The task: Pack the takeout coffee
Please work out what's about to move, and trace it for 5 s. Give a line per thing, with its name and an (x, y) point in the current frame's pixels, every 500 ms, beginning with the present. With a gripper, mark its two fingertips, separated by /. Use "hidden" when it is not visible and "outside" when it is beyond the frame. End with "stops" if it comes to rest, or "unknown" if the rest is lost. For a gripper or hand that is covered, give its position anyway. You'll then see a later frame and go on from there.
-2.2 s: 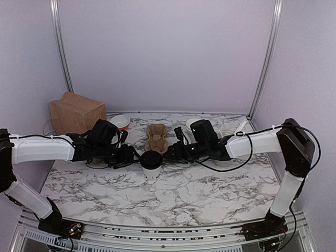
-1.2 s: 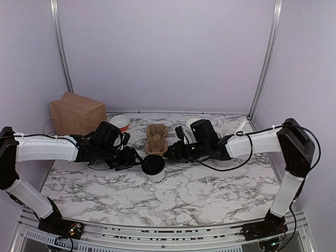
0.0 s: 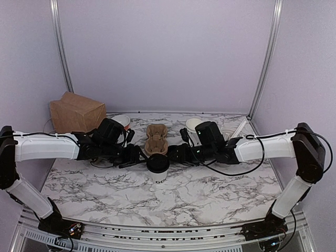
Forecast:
robot's left gripper: (137, 163)/(147, 160) (137, 165)/(148, 162) (137, 166)/(147, 164) (136, 164)/(147, 162) (138, 155)/(146, 154) (148, 155)/(149, 155) (155, 158)/(155, 158) (154, 163)/(154, 163) (155, 163)/(155, 163) (153, 161)/(153, 161) (152, 157)/(152, 157)
robot's right gripper: (168, 158)/(173, 160) (169, 160)/(173, 162) (168, 163)/(173, 165) (168, 160)/(173, 162) (171, 151)/(171, 151) (159, 151)/(159, 151) (158, 150)/(158, 150) (161, 144)/(161, 144) (161, 159)/(161, 159) (159, 154)/(159, 154) (153, 150)/(153, 150)

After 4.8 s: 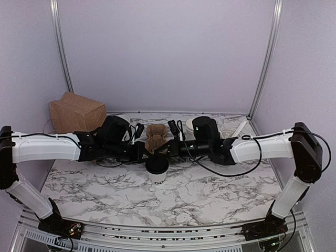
robot's left gripper: (152, 158)/(152, 158) (151, 157)/(151, 157) (151, 156)/(151, 156) (151, 155)/(151, 155) (151, 155)/(151, 155) (148, 155)/(148, 154) (145, 152)/(145, 152) (145, 152)/(145, 152) (145, 153)/(145, 153) (145, 152)/(145, 152) (130, 143)/(139, 141)
robot's right gripper: (155, 152)/(155, 152) (152, 166)/(152, 166) (151, 160)/(151, 160) (158, 148)/(158, 148) (161, 155)/(161, 155) (154, 145)/(154, 145) (152, 163)/(152, 163) (150, 144)/(150, 144) (157, 156)/(157, 156) (157, 144)/(159, 145) (147, 143)/(167, 137)

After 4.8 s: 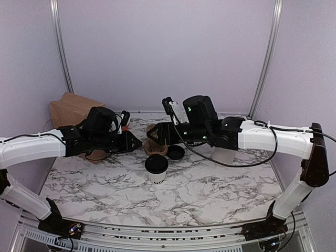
white coffee cup with black lid: (156, 169) (156, 169) (156, 169) (156, 169) (156, 169) (156, 169) (161, 170) (174, 172) (223, 174) (236, 174) (243, 173)
robot's left gripper: (138, 145)/(141, 144) (117, 138)/(134, 134) (115, 137)/(133, 134) (114, 137)/(133, 134) (116, 139)/(134, 137) (116, 140)/(134, 137) (116, 140)/(134, 137) (117, 140)/(135, 137) (125, 139)/(144, 137) stops
robot's right gripper: (148, 134)/(162, 133) (152, 150)/(171, 139) (147, 164)/(162, 153) (147, 165)/(162, 154) (149, 167)/(164, 157) (149, 167)/(164, 158) (150, 166)/(164, 158) (164, 167)/(178, 159) (217, 166)/(233, 163) (237, 164)/(252, 165) (236, 163)/(256, 165)

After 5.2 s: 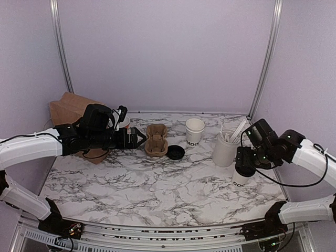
robot's left gripper: (127, 140)/(145, 138) (127, 140)/(145, 138) (119, 137)/(136, 134) (112, 136)/(130, 132) (110, 136)/(128, 132) (109, 138)/(127, 134) (109, 137)/(127, 133) (109, 137)/(127, 133) (109, 137)/(127, 133) (109, 137)/(127, 133) (111, 140)/(129, 136)
robot's right gripper: (237, 159)/(257, 161) (236, 140)/(257, 144) (195, 128)/(218, 127) (151, 144)/(163, 139) (146, 148)/(154, 145) (147, 153)/(152, 150) (145, 151)/(150, 149) (146, 152)/(150, 149) (146, 152)/(151, 150) (148, 151)/(149, 150) (150, 150)/(151, 150)

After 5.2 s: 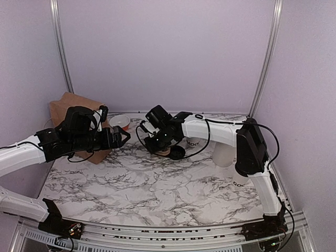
brown pulp cup carrier: (159, 140) (157, 146) (157, 145) (157, 144) (158, 142) (158, 140) (158, 135) (160, 135) (171, 152) (194, 176) (204, 187)
robot's left gripper: (111, 140)/(129, 136) (111, 141)/(129, 137) (111, 141)/(129, 138) (111, 141)/(129, 138) (110, 141)/(128, 138) (111, 142)/(129, 138) (116, 152)/(134, 148) (119, 152)/(137, 146) (115, 148)/(133, 142) (114, 146)/(132, 140) (107, 130)/(124, 121)
robot's right gripper: (148, 151)/(150, 150) (143, 154)/(150, 151) (148, 158)/(153, 154) (148, 157)/(150, 156) (149, 155)/(149, 155) (151, 148)/(151, 148) (148, 140)/(148, 140) (149, 129)/(150, 129) (166, 165)/(166, 165) (190, 205)/(196, 198) (181, 185)/(197, 175)

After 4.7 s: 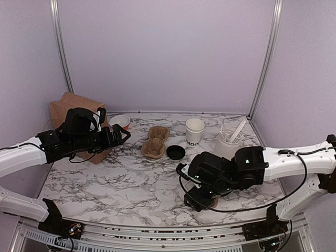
brown paper bag: (81, 127) (81, 127) (81, 127) (81, 127) (81, 127) (82, 128) (87, 131) (93, 136) (104, 143) (120, 152) (119, 161)
robot's left gripper: (112, 141)/(129, 134) (83, 109)/(102, 97) (42, 106)/(58, 92) (41, 106)/(51, 96) (46, 106)/(52, 99) (50, 106)/(53, 102) (54, 103)/(54, 103) (67, 93)/(67, 93) (89, 93)/(89, 93) (103, 106)/(104, 106) (96, 125)/(99, 126)
robot's right gripper: (185, 203)/(198, 191) (176, 169)/(192, 159) (175, 155)/(190, 146) (174, 151)/(189, 142) (176, 148)/(192, 140) (176, 150)/(192, 142) (177, 149)/(193, 141) (173, 140)/(189, 133) (155, 127)/(171, 120) (158, 107)/(175, 105) (157, 110)/(172, 108)

